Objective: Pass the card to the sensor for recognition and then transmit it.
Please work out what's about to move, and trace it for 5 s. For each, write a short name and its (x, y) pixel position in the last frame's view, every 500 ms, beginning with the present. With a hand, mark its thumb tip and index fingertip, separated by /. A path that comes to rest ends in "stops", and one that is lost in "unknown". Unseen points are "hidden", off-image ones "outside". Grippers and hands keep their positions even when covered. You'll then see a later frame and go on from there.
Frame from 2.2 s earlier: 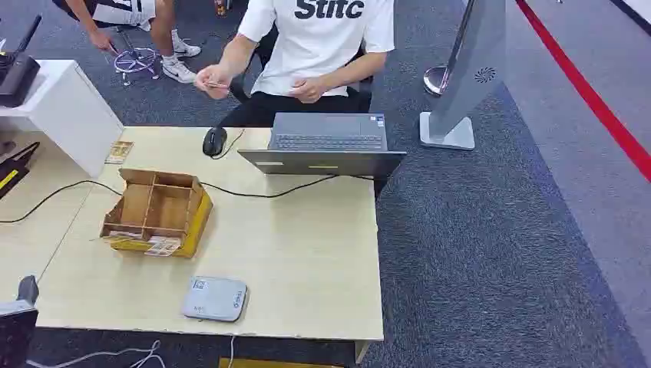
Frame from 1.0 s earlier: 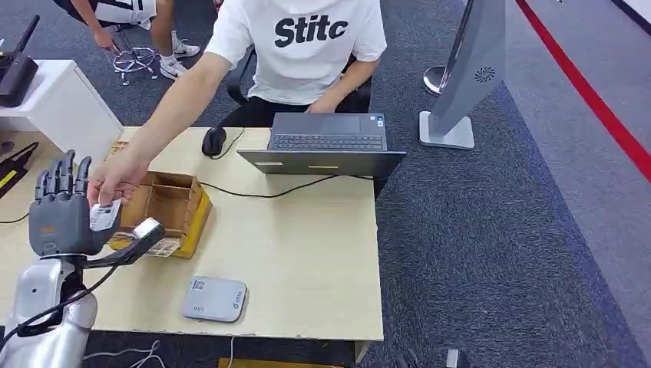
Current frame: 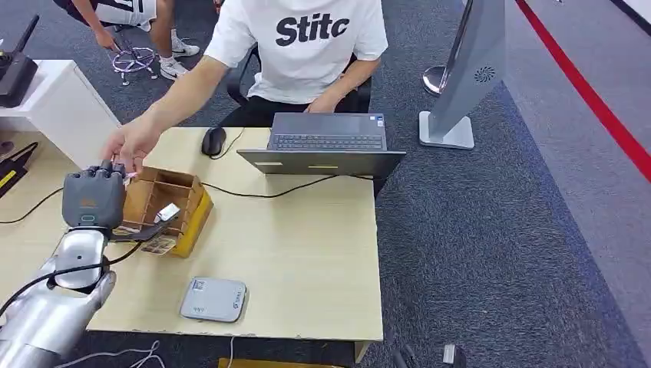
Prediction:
small white printed card: (118, 184) (109, 199) (112, 242) (139, 269) (148, 270) hidden (233, 264) (241, 272) (245, 304) (239, 310) (222, 290)
left robot hand: (121, 187)/(120, 170) (111, 201)/(107, 183) (112, 247)/(109, 233) (141, 272)/(139, 260) (181, 266)/(181, 255) (227, 259)/(231, 247) (236, 266)/(240, 254) (242, 277)/(246, 264) (244, 307)/(251, 295) (239, 314)/(245, 302) (221, 294)/(227, 282)
human hand on the left: (128, 170)/(106, 164) (193, 80)/(190, 81) (306, 39)/(308, 44) (366, 1)/(370, 4) (375, 0)/(379, 6) (375, 2)/(379, 9) (375, 3)/(379, 10) (375, 4)/(379, 11) (374, 4)/(378, 11) (371, 3)/(376, 9) (326, 21)/(327, 24)
human hand on the right: (304, 110)/(309, 116) (301, 105)/(304, 112) (287, 79)/(286, 86) (271, 46)/(265, 53) (268, 41)/(261, 47) (269, 45)/(263, 52) (268, 45)/(263, 54) (265, 45)/(261, 56) (264, 45)/(260, 57) (264, 48)/(260, 60) (271, 71)/(268, 81)

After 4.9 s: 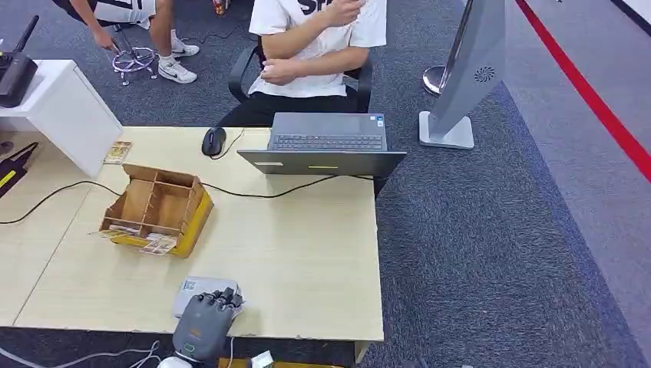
small white printed card: (233, 308) (178, 220) (134, 188) (142, 170) (220, 103) (303, 92) (302, 90) (300, 87) (299, 91) (304, 96) (310, 104)
left robot hand: (233, 311)/(239, 300) (174, 224)/(177, 211) (132, 193)/(133, 180) (126, 198)/(123, 176) (133, 220)/(129, 169) (138, 247)/(133, 198) (130, 274)/(128, 222) (124, 282)/(126, 232) (134, 270)/(138, 222) (148, 265)/(154, 217) (155, 261)/(161, 220)
human hand on the left: (360, 0)/(365, 2) (189, 106)/(175, 110) (148, 189)/(130, 178) (165, 168)/(139, 166) (217, 94)/(210, 102) (300, 86)/(299, 97) (303, 84)/(301, 97) (302, 81)/(298, 93) (302, 85)/(296, 96) (269, 93)/(260, 102) (211, 117)/(198, 122)
human hand on the right: (264, 63)/(260, 74) (295, 103)/(297, 110) (300, 110)/(305, 115) (299, 110)/(304, 115) (296, 104)/(298, 111) (301, 85)/(285, 101) (298, 85)/(285, 101) (297, 81)/(284, 98) (297, 84)/(284, 101) (300, 90)/(296, 106) (304, 100)/(313, 112)

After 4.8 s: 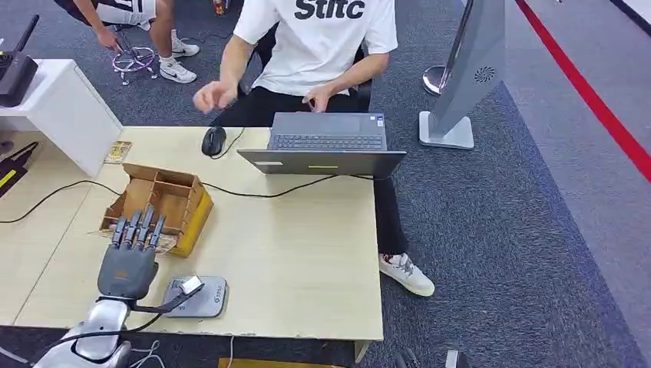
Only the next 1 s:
left robot hand: (156, 263)/(163, 217) (153, 258)/(159, 225) (151, 253)/(154, 233)
human hand on the left: (220, 105)/(206, 109) (198, 135)/(185, 142) (176, 165)/(163, 176)

